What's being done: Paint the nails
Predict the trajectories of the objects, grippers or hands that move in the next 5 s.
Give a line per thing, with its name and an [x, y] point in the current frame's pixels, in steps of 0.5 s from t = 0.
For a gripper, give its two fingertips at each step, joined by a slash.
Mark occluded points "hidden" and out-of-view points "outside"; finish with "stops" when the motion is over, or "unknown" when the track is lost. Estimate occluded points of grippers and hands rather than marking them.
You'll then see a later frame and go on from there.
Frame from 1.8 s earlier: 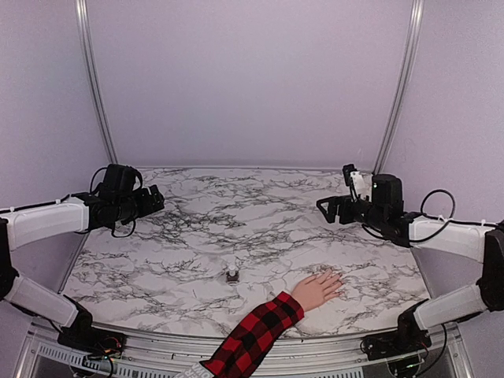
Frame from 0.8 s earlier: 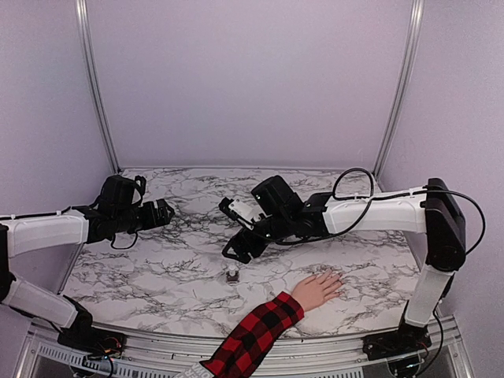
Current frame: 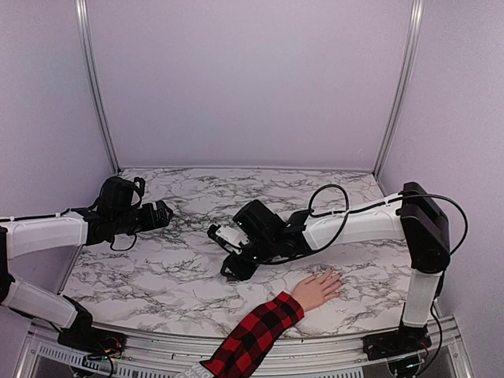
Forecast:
red nail polish bottle with white cap: [232, 274] [232, 274] [232, 274] [238, 257] [245, 246] [252, 253] [253, 255] [254, 257] [254, 256] [254, 255] [251, 240]
robot's left gripper: [146, 220]/[172, 213] [146, 220]/[171, 213] [146, 221]/[171, 214] [166, 224]/[189, 224] [206, 242]/[219, 261] [242, 249]/[252, 268] [254, 255]/[259, 266] [252, 252]/[259, 263] [253, 254]/[259, 266] [255, 256]/[259, 264] [253, 245]/[257, 252]
robot's right gripper: [223, 274]/[230, 264] [225, 274]/[231, 266] [228, 271]/[230, 268] [231, 251]/[234, 247] [246, 237]/[248, 233] [251, 246]/[253, 242] [252, 250]/[254, 247] [253, 250]/[255, 246] [252, 248]/[254, 244] [252, 249]/[254, 245] [255, 235]/[263, 222]

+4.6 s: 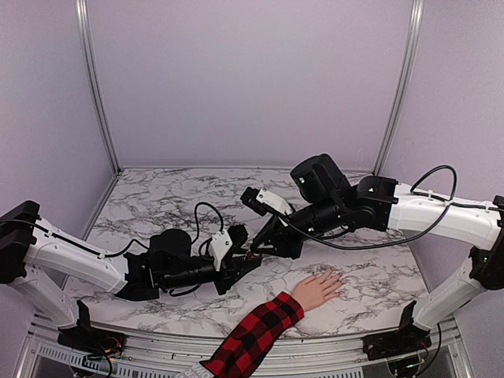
red nail polish bottle with white cap: [254, 255] [250, 235] [250, 228] [250, 221] [252, 220] [256, 222] [260, 236] [261, 242] [254, 220] [254, 217] [255, 215]
robot's left gripper: [255, 255]/[259, 263] [251, 239]/[256, 246] [250, 227]/[256, 232] [253, 224]/[258, 228] [254, 223]/[260, 228] [259, 225]/[264, 231] [268, 243]/[269, 251] [270, 247]/[270, 255] [257, 222]/[262, 228] [257, 219]/[262, 224] [255, 218]/[261, 223]
robot's right gripper: [252, 250]/[255, 243] [255, 227]/[263, 214] [247, 219]/[258, 209] [247, 210]/[255, 204] [249, 208]/[252, 206] [252, 211]/[254, 208] [255, 228]/[255, 224] [253, 237]/[251, 223] [251, 209]/[258, 197] [247, 211]/[254, 205] [250, 208]/[254, 205]

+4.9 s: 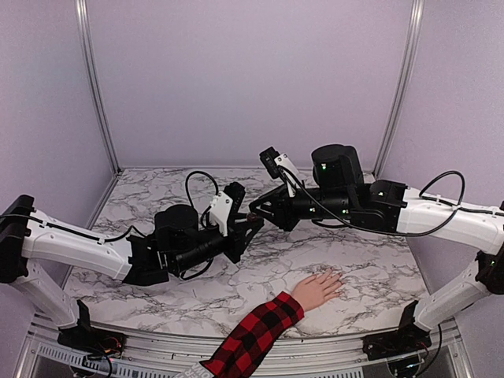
red nail polish bottle with white cap: [254, 215] [257, 216] [262, 231] [266, 242] [263, 233] [260, 224] [255, 215] [254, 208] [256, 209] [257, 210] [261, 214]
robot's left gripper: [255, 218]/[261, 223] [258, 220]/[264, 225] [268, 229]/[271, 236] [272, 251]/[272, 259] [273, 244]/[274, 253] [261, 223]/[265, 229] [255, 224]/[260, 229] [252, 213]/[258, 217] [255, 215]/[261, 218] [256, 214]/[261, 217] [261, 220]/[266, 223]
robot's right gripper: [250, 208]/[254, 205] [252, 209]/[255, 206] [258, 217]/[259, 212] [261, 237]/[260, 232] [259, 215]/[262, 192] [249, 152]/[268, 149] [274, 136]/[290, 144] [256, 183]/[270, 184] [247, 196]/[257, 195] [251, 197]/[255, 197] [255, 202]/[258, 201]

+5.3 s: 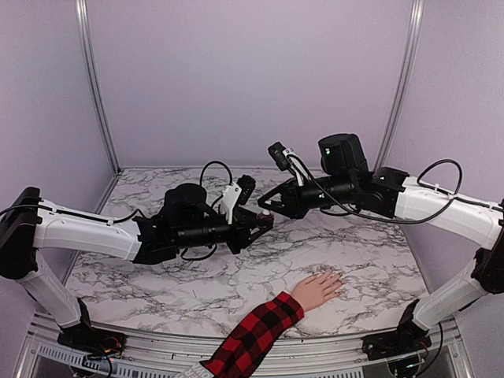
red nail polish bottle with white cap: [265, 217] [271, 229] [271, 239] [264, 232] [257, 219] [259, 221] [262, 220] [266, 224] [269, 233] [270, 246] [267, 240]
robot's left gripper: [267, 222]/[271, 227] [275, 233]/[276, 239] [278, 245]/[277, 253] [267, 235]/[269, 242] [256, 225]/[261, 230] [258, 226]/[263, 231] [260, 224]/[266, 228] [264, 228]/[269, 233] [273, 238]/[275, 245] [275, 252]/[273, 260] [269, 242]/[271, 250]
robot's right gripper: [259, 203]/[261, 201] [263, 213]/[263, 210] [266, 225]/[264, 220] [260, 205]/[262, 189] [263, 190]/[274, 184] [259, 208]/[269, 203] [258, 208]/[262, 206] [261, 210]/[264, 208] [266, 218]/[266, 215] [265, 232]/[263, 227] [261, 218]/[261, 198]

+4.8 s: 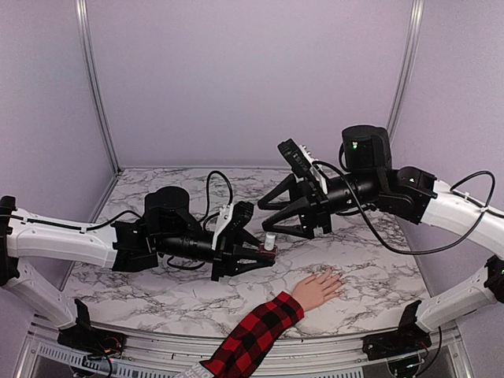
red nail polish bottle with white cap: [269, 247] [263, 225] [260, 219] [258, 216] [256, 216] [262, 226] [268, 243] [271, 246] [270, 240] [264, 226] [259, 213]
robot's left gripper: [272, 253]/[271, 261] [264, 228]/[268, 234] [260, 222]/[265, 227] [257, 219]/[262, 224] [255, 219]/[260, 224] [264, 229]/[267, 235] [272, 249]/[273, 256] [277, 257]/[275, 265] [276, 251]/[276, 259] [264, 215]/[268, 222] [258, 215]/[263, 221]
robot's right gripper: [263, 226]/[259, 206] [259, 206]/[267, 193] [257, 205]/[264, 200] [255, 210]/[260, 207] [255, 208]/[258, 206] [261, 218]/[263, 215] [268, 236]/[268, 231] [272, 240]/[270, 235] [271, 227]/[268, 205] [266, 206]/[273, 189] [260, 195]/[270, 187]

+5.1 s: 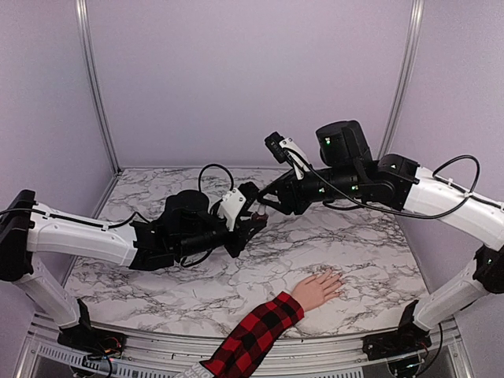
red nail polish bottle with white cap: [260, 215] [262, 215] [265, 217] [270, 226] [275, 245] [274, 240] [269, 222] [267, 211] [268, 207] [268, 206] [272, 208]
robot's left gripper: [259, 218]/[264, 224] [262, 217]/[267, 223] [262, 218]/[267, 223] [274, 231]/[276, 238] [279, 251]/[279, 259] [281, 250]/[282, 258] [272, 225]/[275, 232] [266, 213]/[272, 219] [267, 208]/[273, 213] [267, 209]/[273, 213] [272, 212]/[278, 217]
robot's right gripper: [258, 198]/[267, 191] [257, 205]/[264, 201] [259, 207]/[262, 204] [268, 220]/[269, 216] [272, 238]/[272, 233] [269, 237]/[268, 223] [263, 212]/[270, 197] [265, 201]/[278, 195] [263, 194]/[276, 191] [265, 194]/[269, 192] [267, 197]/[270, 195]

